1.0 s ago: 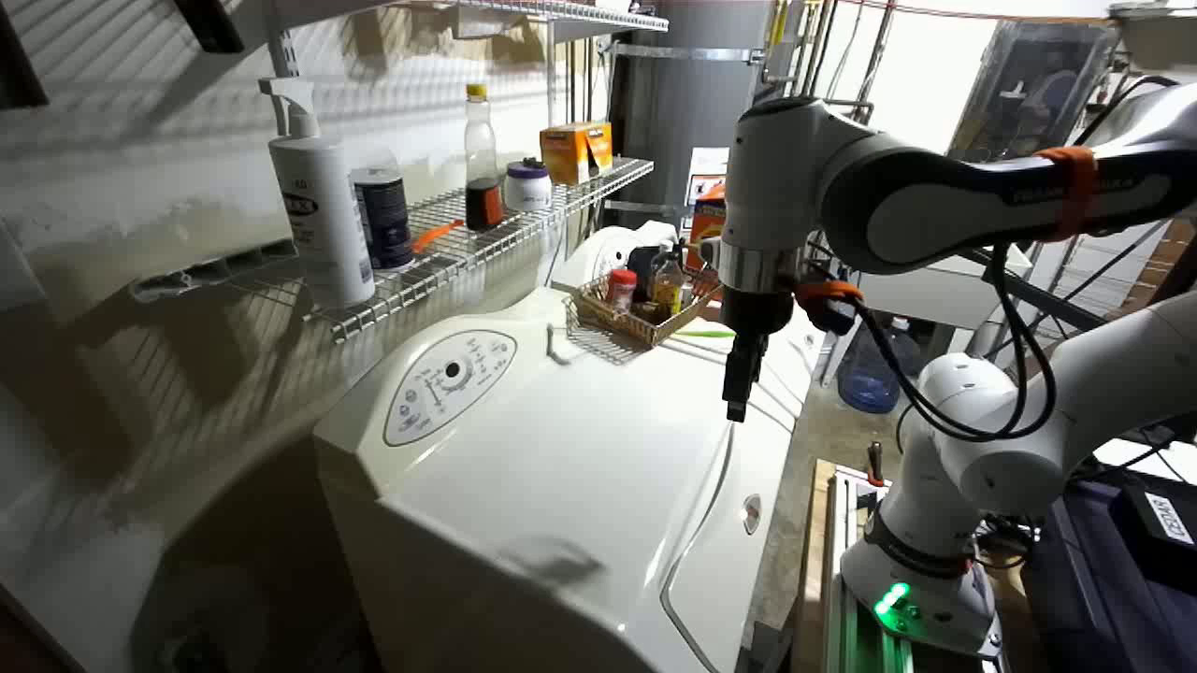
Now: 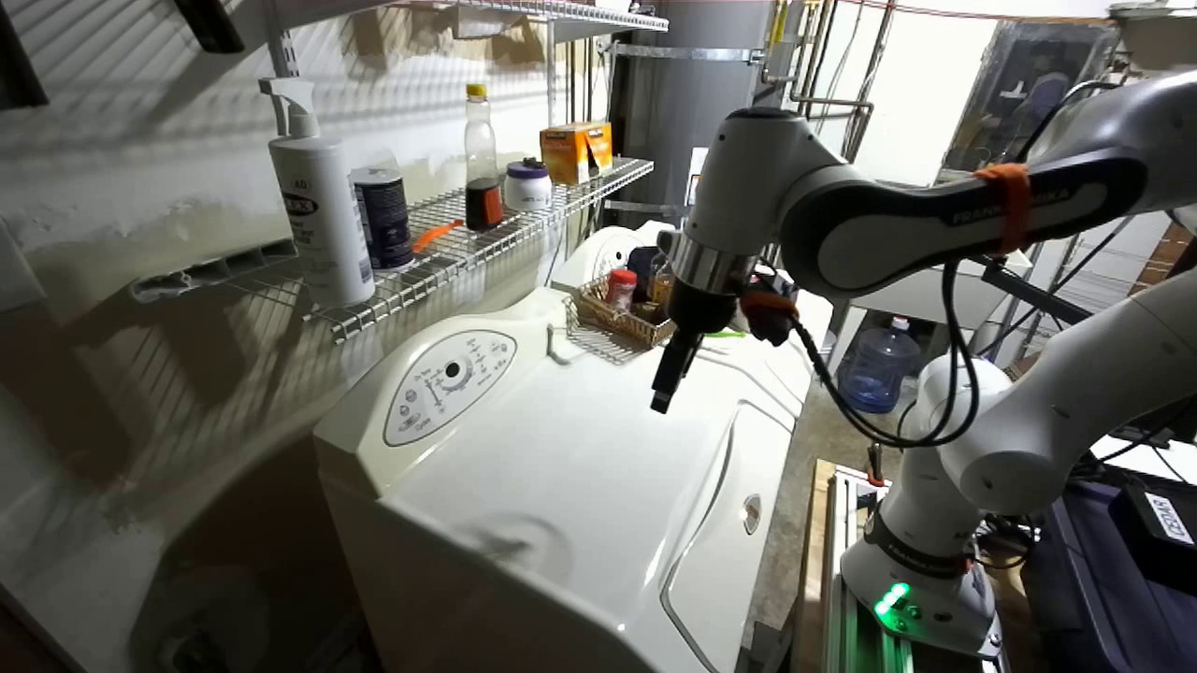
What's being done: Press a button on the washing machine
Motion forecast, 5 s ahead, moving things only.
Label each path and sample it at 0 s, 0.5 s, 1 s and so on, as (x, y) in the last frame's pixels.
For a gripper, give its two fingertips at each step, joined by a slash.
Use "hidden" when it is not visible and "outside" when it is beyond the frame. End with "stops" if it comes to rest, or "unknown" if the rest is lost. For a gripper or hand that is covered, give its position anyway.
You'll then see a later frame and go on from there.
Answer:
gripper: (679, 373)/(660, 406) (574, 393)/(554, 416) (494, 395)/(486, 401) (453, 396)/(453, 396) (452, 395)/(452, 395) (440, 405)/(440, 405) (425, 404)/(425, 404) (421, 400)/(421, 401) stops

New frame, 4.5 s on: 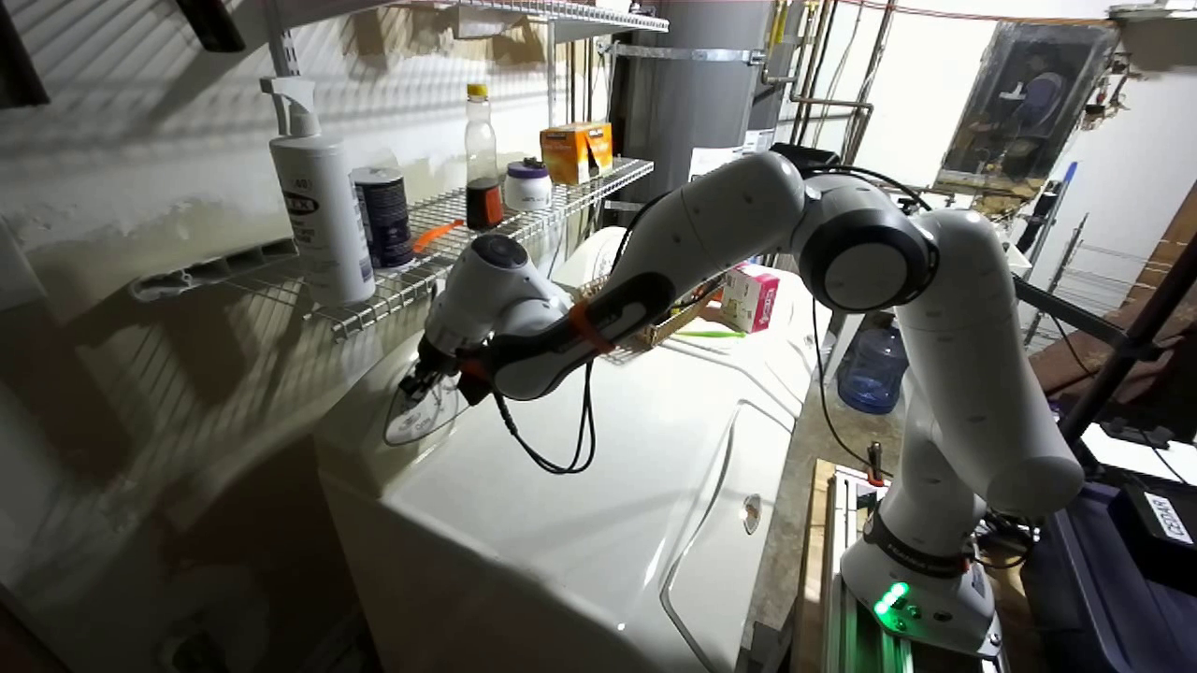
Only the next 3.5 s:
gripper: (417, 397)/(417, 397) (416, 397)/(416, 398) (416, 397)/(416, 397) (425, 395)/(424, 395) (462, 395)/(462, 395) (495, 408)/(495, 408) (512, 374)/(496, 386) (540, 322)/(508, 344)

